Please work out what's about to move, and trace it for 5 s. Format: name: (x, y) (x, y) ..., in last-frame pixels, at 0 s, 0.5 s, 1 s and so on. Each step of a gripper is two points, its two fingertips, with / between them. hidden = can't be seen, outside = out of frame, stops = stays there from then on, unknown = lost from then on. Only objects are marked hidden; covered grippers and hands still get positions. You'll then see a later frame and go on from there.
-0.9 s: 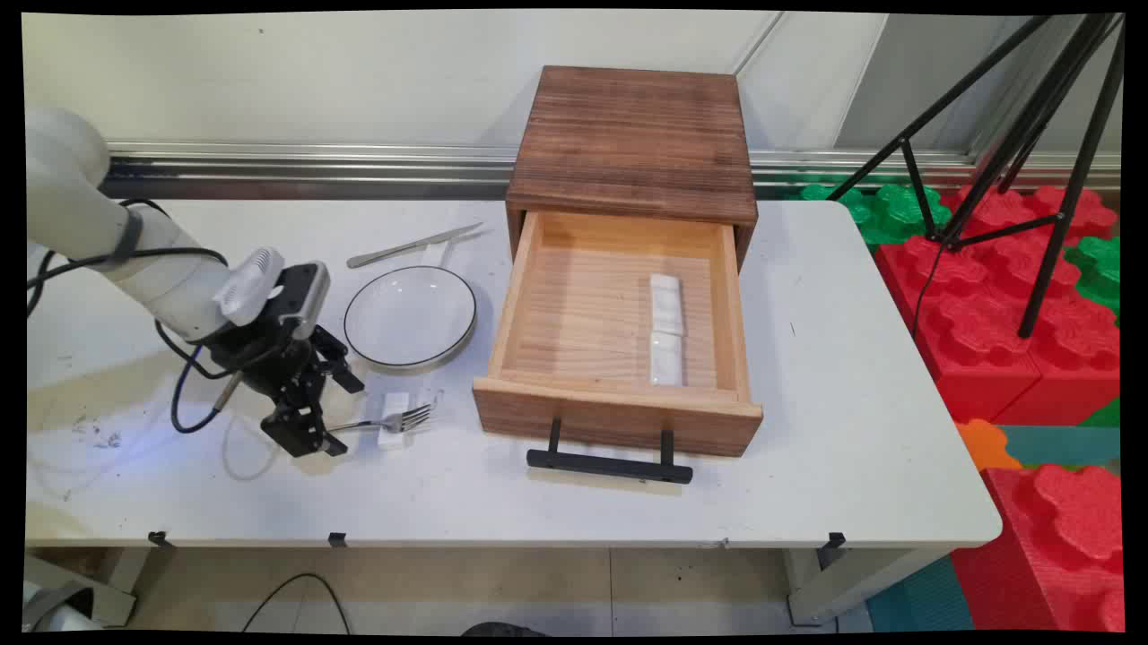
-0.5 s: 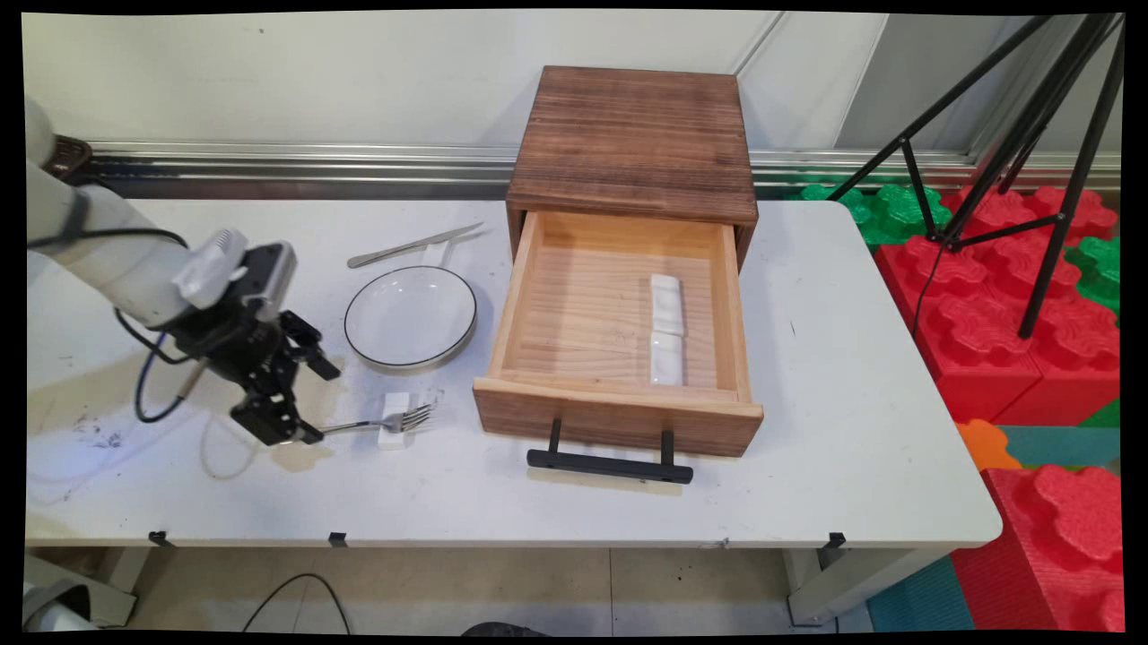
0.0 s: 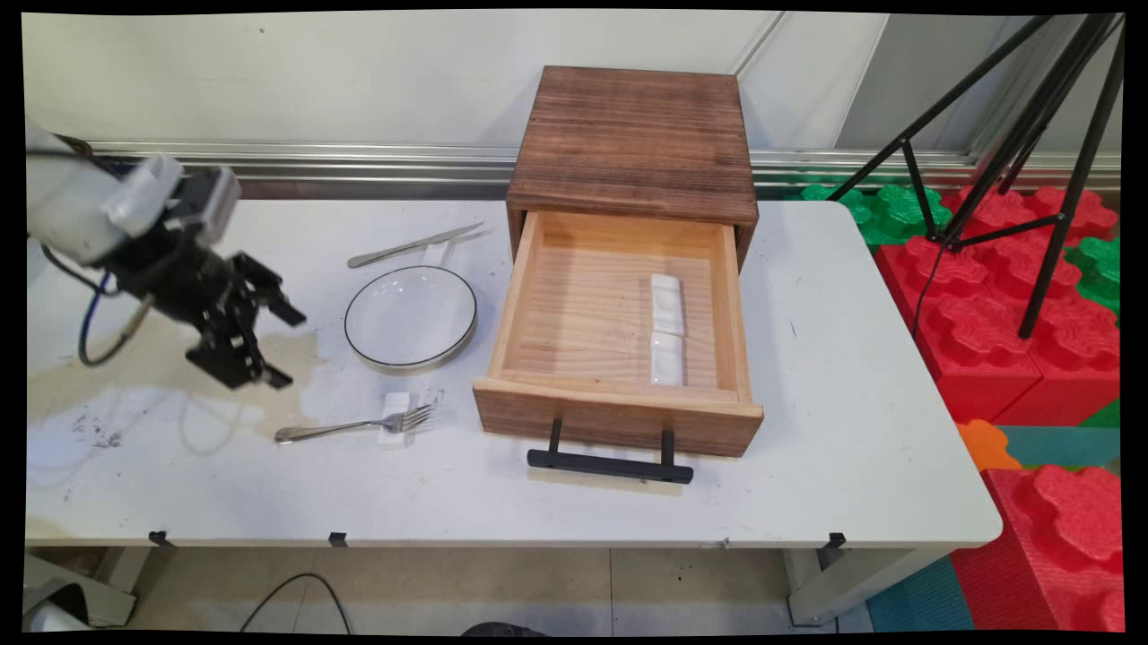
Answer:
silver table knife: (414, 244) (414, 244) (414, 244) (414, 244) (414, 244) (414, 244) (414, 244) (414, 244) (414, 244) (410, 243) (396, 226)
black robot gripper: (287, 382)/(301, 321) (293, 300)/(300, 242) (322, 233)/(321, 180) (350, 201)/(345, 152) (375, 213)/(371, 168) (390, 228)/(387, 184) (402, 241)/(399, 198) (410, 252)/(409, 212) (413, 252)/(414, 230) (409, 248)/(411, 239) (395, 232)/(397, 223)

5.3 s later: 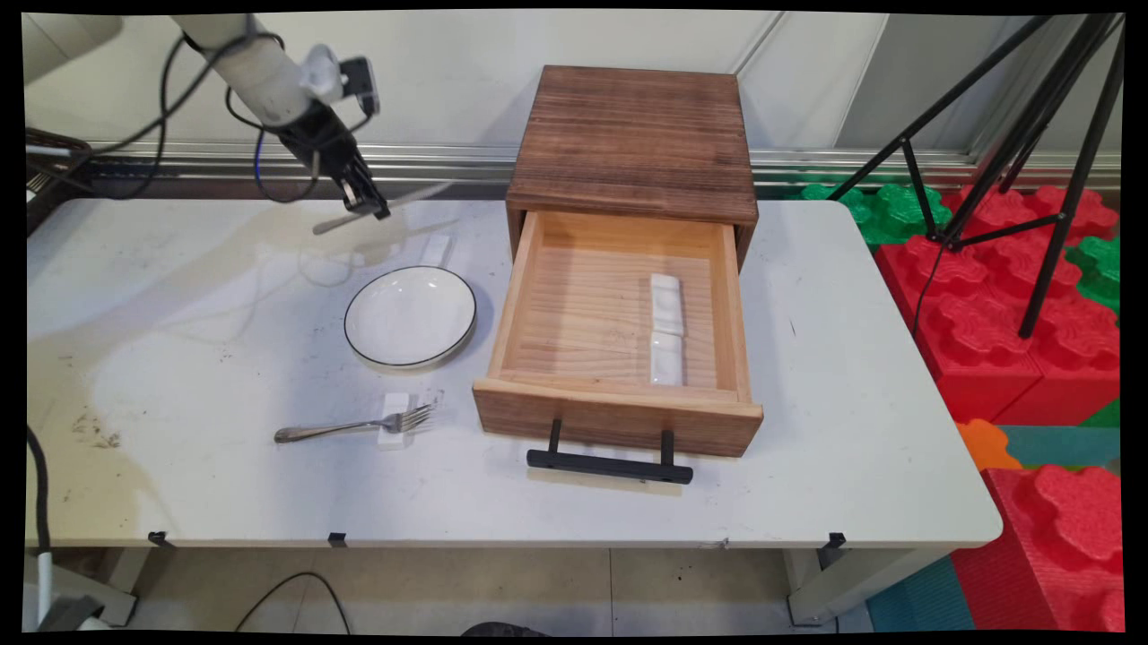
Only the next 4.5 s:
silver table knife: (382, 206) (396, 149) (438, 104) (491, 104) (549, 136) (579, 179) (610, 221) (630, 254) (632, 269) (633, 284)
black robot gripper: (382, 213)/(384, 204) (397, 158)/(399, 149) (437, 116)/(439, 106) (488, 117)/(490, 106) (542, 151)/(546, 140) (572, 192)/(575, 181) (602, 233)/(605, 222) (623, 264)/(624, 254) (623, 278)/(625, 268) (624, 291)/(626, 282)

